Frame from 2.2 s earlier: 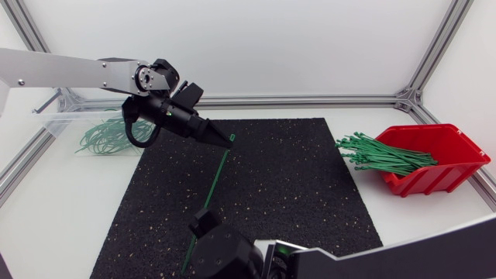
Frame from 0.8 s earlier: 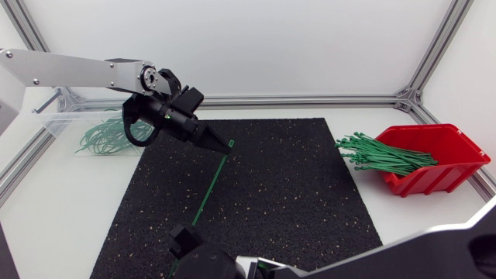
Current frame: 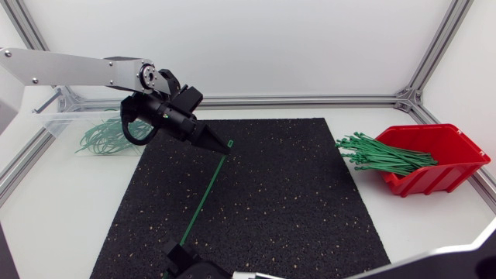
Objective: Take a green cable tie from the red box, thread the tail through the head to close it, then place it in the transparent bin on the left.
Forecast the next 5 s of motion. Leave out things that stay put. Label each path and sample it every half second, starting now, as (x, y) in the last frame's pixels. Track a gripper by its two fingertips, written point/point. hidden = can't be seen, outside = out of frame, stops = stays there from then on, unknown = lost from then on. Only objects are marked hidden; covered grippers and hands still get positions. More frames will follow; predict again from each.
green cable tie: (199, 209) (202, 198) (203, 198) (204, 198) (213, 198) (220, 195) (224, 191) (227, 186) (230, 177) (229, 173) (225, 172)
robot's left gripper: (230, 154)/(230, 154) (233, 142)/(233, 142) (234, 143)/(234, 143) (234, 144)/(234, 144) (234, 145)/(234, 145) (231, 145)/(231, 145) (230, 150)/(230, 150) (233, 154)/(233, 154) (235, 151)/(235, 151) (238, 154)/(238, 154) (231, 151)/(231, 151)
robot's right gripper: (176, 256)/(169, 249) (178, 248)/(173, 243) (182, 237)/(180, 234) (180, 235)/(179, 234) (193, 235)/(193, 235) (207, 232)/(207, 232) (215, 233)/(215, 233) (219, 211)/(219, 211) (231, 159)/(231, 159) (225, 181)/(225, 181) (218, 167)/(218, 167)

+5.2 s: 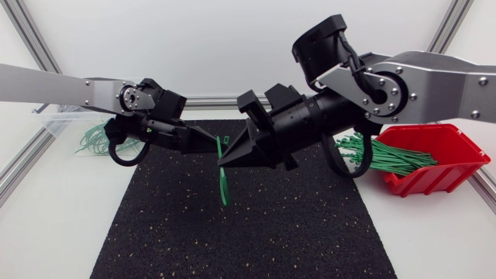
green cable tie: (223, 172) (227, 160) (226, 166) (222, 170) (223, 169) (224, 165) (228, 158) (233, 161) (235, 164) stops
robot's left gripper: (228, 152)/(228, 152) (230, 149)/(230, 149) (230, 149)/(230, 149) (230, 151)/(230, 151) (227, 149)/(227, 149) (232, 150)/(232, 151) (234, 139)/(234, 139) (235, 144)/(235, 144) (241, 145)/(241, 145) stops
robot's right gripper: (215, 165)/(215, 165) (218, 149)/(219, 152) (221, 158)/(221, 159) (214, 168)/(214, 168) (220, 162)/(220, 162) (217, 163)/(217, 163) (218, 157)/(218, 157) (226, 154)/(226, 154) (228, 159)/(228, 159) (228, 158)/(228, 158) (231, 155)/(231, 155)

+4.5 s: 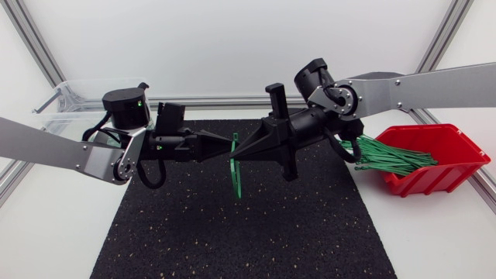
green cable tie: (236, 166) (237, 167) (239, 171) (239, 171) (237, 169) (235, 168) (234, 168) (235, 166) (237, 149) (239, 139) (242, 141)
robot's left gripper: (241, 147)/(241, 147) (241, 148)/(241, 148) (244, 153)/(244, 153) (242, 152)/(243, 152) (240, 151)/(240, 151) (238, 150)/(238, 150) (238, 150)/(238, 150) (238, 147)/(238, 147) (242, 134)/(242, 134) (241, 114)/(241, 114) (248, 116)/(248, 116)
robot's right gripper: (228, 158)/(228, 158) (231, 155)/(231, 155) (232, 154)/(232, 154) (232, 152)/(232, 152) (230, 151)/(230, 151) (226, 156)/(226, 156) (226, 158)/(226, 158) (226, 157)/(226, 157) (231, 129)/(231, 129) (233, 124)/(233, 124) (231, 124)/(231, 124)

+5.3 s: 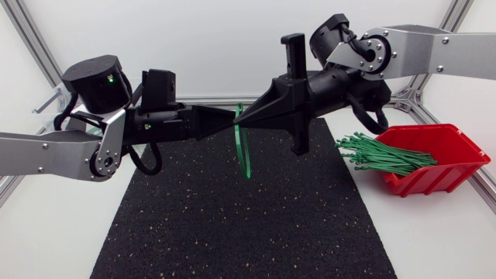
green cable tie: (243, 142) (243, 143) (245, 145) (244, 146) (244, 146) (245, 147) (245, 148) (248, 153) (249, 154) (248, 153) (252, 158)
robot's left gripper: (247, 119)/(247, 119) (247, 122)/(247, 122) (248, 126)/(248, 126) (248, 125)/(248, 125) (248, 124)/(248, 124) (247, 124)/(247, 124) (250, 128)/(250, 128) (248, 131)/(248, 131) (249, 136)/(249, 136) (244, 132)/(244, 132) (254, 140)/(254, 140)
robot's right gripper: (231, 124)/(231, 124) (233, 124)/(233, 124) (237, 123)/(237, 123) (234, 127)/(234, 127) (234, 127)/(234, 127) (239, 123)/(239, 123) (236, 125)/(236, 125) (235, 124)/(235, 124) (230, 117)/(234, 137) (246, 99)/(251, 129) (239, 108)/(245, 135)

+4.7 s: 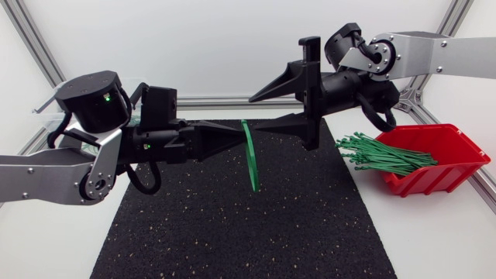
green cable tie: (250, 155) (253, 160) (257, 158) (257, 161) (247, 165) (243, 166) (244, 166) (245, 164) (245, 162) (228, 146) (167, 96)
robot's left gripper: (251, 137)/(251, 137) (255, 140)/(255, 140) (257, 138)/(257, 138) (258, 142)/(258, 142) (247, 144)/(247, 144) (248, 147)/(248, 147) (248, 147)/(248, 147) (250, 147)/(250, 147) (249, 149)/(249, 149) (232, 131)/(232, 131) (162, 87)/(162, 87)
robot's right gripper: (246, 100)/(251, 130) (238, 110)/(243, 135) (238, 125)/(239, 130) (239, 128)/(239, 128) (238, 117)/(243, 135) (231, 121)/(236, 139) (233, 126)/(235, 130) (234, 128)/(234, 128) (231, 133)/(231, 133) (241, 117)/(259, 140) (275, 132)/(306, 137)

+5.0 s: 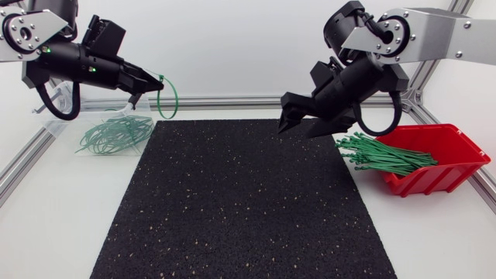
green cable tie: (167, 96) (88, 49) (98, 89) (113, 132) stops
robot's left gripper: (162, 87)/(162, 87) (81, 38)/(81, 39) (66, 54)/(85, 61) (42, 35)/(81, 50) (39, 37)/(86, 55) (13, 63)/(74, 83) outside/(58, 103) (18, 133)/(78, 141) (49, 166)/(98, 169) (58, 174)/(102, 175) (58, 174)/(102, 175)
robot's right gripper: (275, 132)/(306, 137) (312, 107)/(348, 107) (328, 101)/(366, 99) (359, 89)/(401, 88) (415, 95)/(464, 93) (425, 123)/(478, 119) (424, 145)/(478, 140) (423, 156)/(478, 150) (419, 171)/(473, 164) (417, 181)/(473, 175) (410, 177)/(464, 171)

